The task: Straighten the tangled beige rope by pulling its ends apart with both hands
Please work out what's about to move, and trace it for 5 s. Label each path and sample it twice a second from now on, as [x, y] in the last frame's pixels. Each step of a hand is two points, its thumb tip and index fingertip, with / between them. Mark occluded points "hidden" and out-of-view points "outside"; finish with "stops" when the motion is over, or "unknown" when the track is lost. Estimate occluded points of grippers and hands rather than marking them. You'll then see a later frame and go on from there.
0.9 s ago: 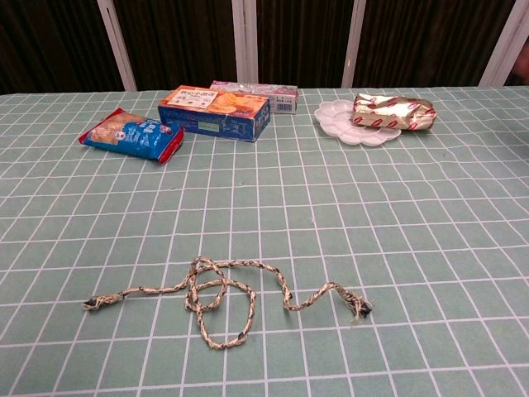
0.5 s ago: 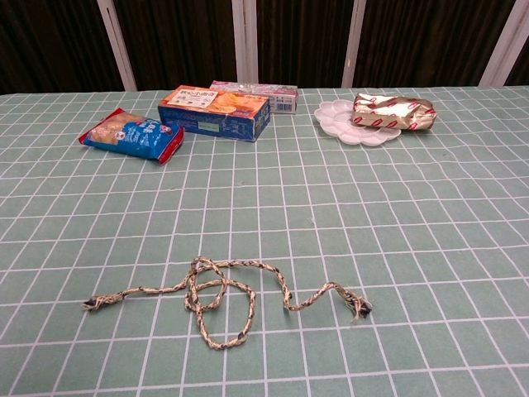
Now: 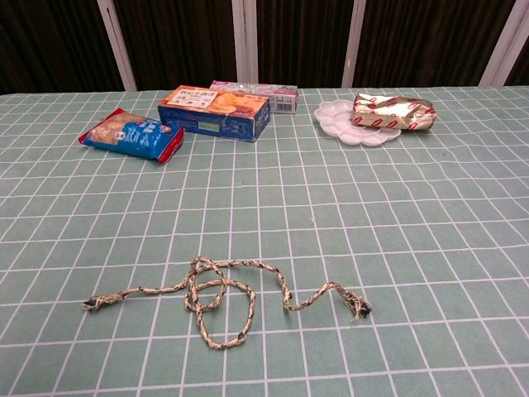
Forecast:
right robot hand: outside [505, 232]/[484, 199] [399, 289]/[378, 260] [351, 303]/[341, 282] [339, 303]/[332, 285] [336, 306]/[333, 290] [338, 305]/[336, 290] [344, 302]/[342, 290] [349, 295]/[346, 287] [357, 290]/[354, 285] [367, 277]/[363, 272]

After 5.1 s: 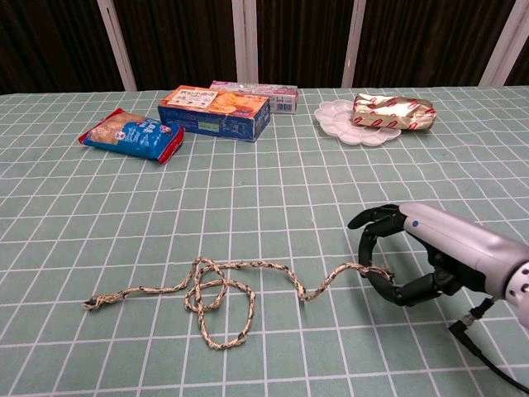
beige braided rope: [234, 292] [238, 291] [240, 289] [240, 289] [240, 289] [237, 263] [249, 244] [261, 239] [264, 229] [264, 223] [264, 233]
left robot hand: outside [57, 281]/[82, 239] [100, 312]/[114, 282] [105, 306]/[113, 289] [107, 299]/[111, 290] [64, 240]/[65, 233] outside outside outside outside outside
right robot hand: [369, 274]/[365, 269] [380, 266]/[376, 263] [385, 263]/[381, 259] [387, 264]/[383, 260] [390, 265]/[386, 260] [429, 239]/[424, 235] [499, 207]/[495, 202] [527, 198]/[527, 192] outside outside outside

